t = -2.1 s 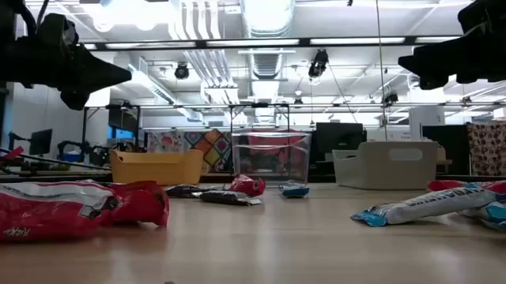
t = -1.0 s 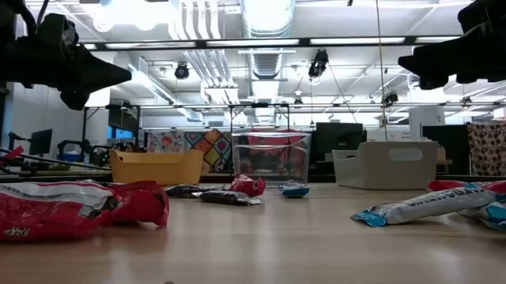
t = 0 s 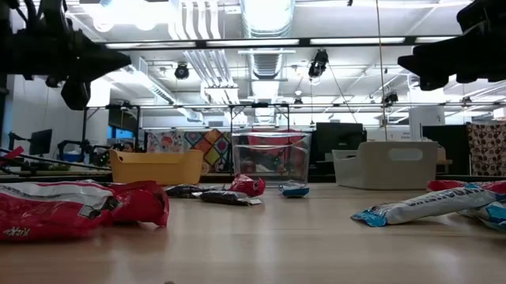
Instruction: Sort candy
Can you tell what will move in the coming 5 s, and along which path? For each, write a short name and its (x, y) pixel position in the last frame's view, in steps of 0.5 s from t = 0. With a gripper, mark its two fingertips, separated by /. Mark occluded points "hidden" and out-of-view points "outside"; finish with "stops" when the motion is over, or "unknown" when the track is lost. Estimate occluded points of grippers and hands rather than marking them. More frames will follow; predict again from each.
robot's left gripper: (129, 59)/(129, 59) (130, 53)/(130, 53) (110, 112)/(110, 112) (90, 160)/(88, 160) (102, 167)/(98, 173) (93, 187)/(91, 194) (92, 191)/(92, 191) (113, 169)/(113, 169) (114, 173)/(112, 174) (112, 181)/(109, 187) (106, 197)/(106, 199)
robot's right gripper: (412, 65)/(399, 73) (403, 65)/(396, 81) (402, 61)/(395, 78) (405, 60)/(397, 80) (411, 68)/(403, 88) stops

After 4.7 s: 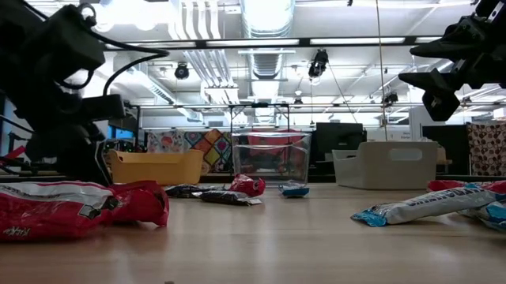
dark brown candy bar: hidden (109, 186) (121, 164) (166, 147) (210, 130) (247, 124) (250, 159) (256, 177) stops
robot's left gripper: (109, 192)/(107, 197) (109, 195)/(109, 195) (126, 162)/(126, 162) (177, 87)/(177, 86) (230, 81)/(230, 81) (248, 123)/(248, 123) (246, 126)/(248, 126) (243, 111)/(247, 111) (213, 63)/(213, 57) (182, 68)/(178, 58) (180, 75)/(176, 67)
robot's right gripper: (411, 69)/(403, 89) (411, 69)/(403, 89) (411, 68)/(403, 89) (408, 57)/(400, 79) (402, 35)/(394, 58) (386, 41)/(385, 61) (377, 40)/(377, 60) (369, 38)/(370, 59) (401, 91)/(406, 103) (466, 121)/(468, 129) (500, 176)/(496, 172)

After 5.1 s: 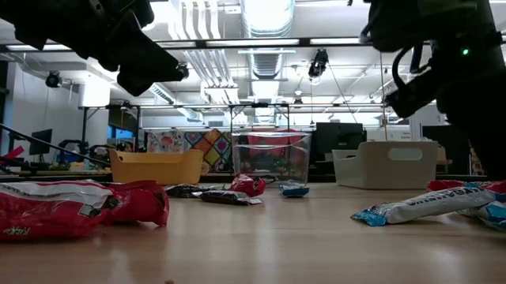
red candy bar: (474, 189) (476, 188) (467, 164) (397, 107) (349, 74) (366, 99) (376, 115) hidden hidden hidden hidden
robot's left gripper: (180, 76)/(176, 67) (180, 76)/(176, 67) (180, 76)/(177, 67) (181, 75)/(177, 66) (180, 76)/(177, 67) (179, 79)/(175, 70) (175, 86)/(172, 77) (175, 86)/(172, 77) (160, 80)/(155, 66) (37, 84)/(21, 64) outside
robot's right gripper: (502, 184)/(498, 177) outside (495, 174)/(494, 174) (411, 114)/(411, 115) (349, 87)/(350, 87) (383, 119)/(384, 118) (382, 119)/(384, 118) (381, 120)/(384, 119) (367, 104)/(369, 104) (370, 61)/(370, 65) (400, 40)/(398, 45)

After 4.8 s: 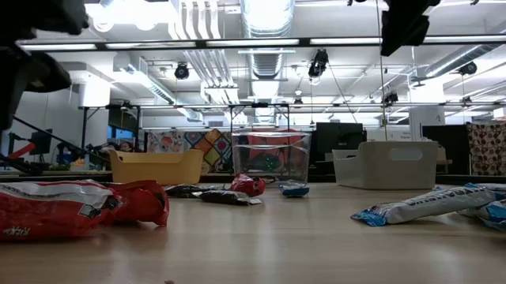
red candy bar: hidden hidden hidden hidden (155, 74) (179, 97) (200, 85) (223, 65) (233, 63) (235, 63) (271, 80)
robot's left gripper: (0, 130)/outside outside outside (38, 143)/(36, 143) (177, 63)/(176, 63) (181, 101)/(181, 101) (207, 78)/(207, 78) (228, 56)/(228, 56) (237, 54)/(237, 53) (237, 54)/(237, 54) (238, 64)/(237, 58)
robot's right gripper: (388, 47)/(388, 52) (406, 36)/(405, 42) (415, 55)/(413, 59) (390, 73)/(388, 75) (311, 57)/(310, 57) (313, 79)/(313, 80) (299, 83)/(299, 83) (271, 87)/(273, 89) (238, 78)/(243, 81) (234, 74)/(235, 75) (255, 79)/(255, 79)

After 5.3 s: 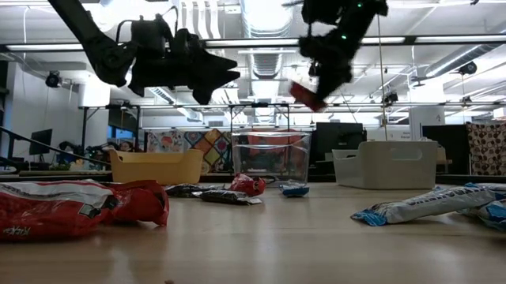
silver and blue candy bar: (472, 190) (472, 190) (472, 190) (472, 190) (472, 190) (472, 190) (472, 190) (472, 190) (472, 190) (470, 190) (413, 141)
robot's left gripper: (238, 74)/(236, 65) (207, 96)/(203, 86) (172, 105)/(171, 97) (181, 98)/(179, 91) (200, 74)/(199, 66) (201, 71)/(200, 63) (203, 64)/(202, 56) (204, 61)/(203, 53) (204, 61)/(203, 53) (204, 61)/(203, 53) (205, 54)/(201, 46)
robot's right gripper: (320, 105)/(320, 106) (362, 124)/(362, 124) (372, 133)/(373, 132) (371, 129)/(375, 128) (375, 94)/(379, 101) (443, 113)/(446, 120) (467, 155)/(468, 155) (453, 163)/(456, 162) (480, 203)/(479, 196) (467, 202)/(467, 202) (410, 138)/(410, 138)

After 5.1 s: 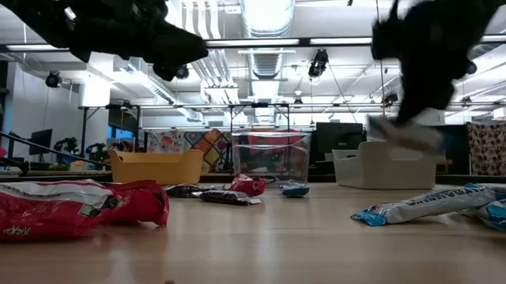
silver and blue candy bar: (405, 135) (323, 75) (306, 90) (310, 134) (314, 178) (315, 198) (311, 198) (304, 196) (301, 183) (296, 151) (285, 130)
robot's left gripper: (206, 52)/(202, 43) (242, 43)/(233, 34) (288, 55)/(279, 47) (292, 61)/(285, 54) (282, 60)/(282, 60) (250, 48)/(250, 48) (240, 31)/(240, 31) (240, 34)/(240, 34) (239, 53)/(238, 52) (244, 93)/(232, 93) (262, 109)/(251, 113)
robot's right gripper: (391, 121)/(391, 121) (310, 64)/(310, 64) (298, 63)/(298, 63) (295, 57)/(295, 57) (319, 110)/(318, 110) (327, 163)/(318, 163) (325, 195)/(299, 184) (315, 214)/(294, 207) (307, 202)/(301, 201) (288, 142)/(285, 143) (272, 118)/(270, 121)

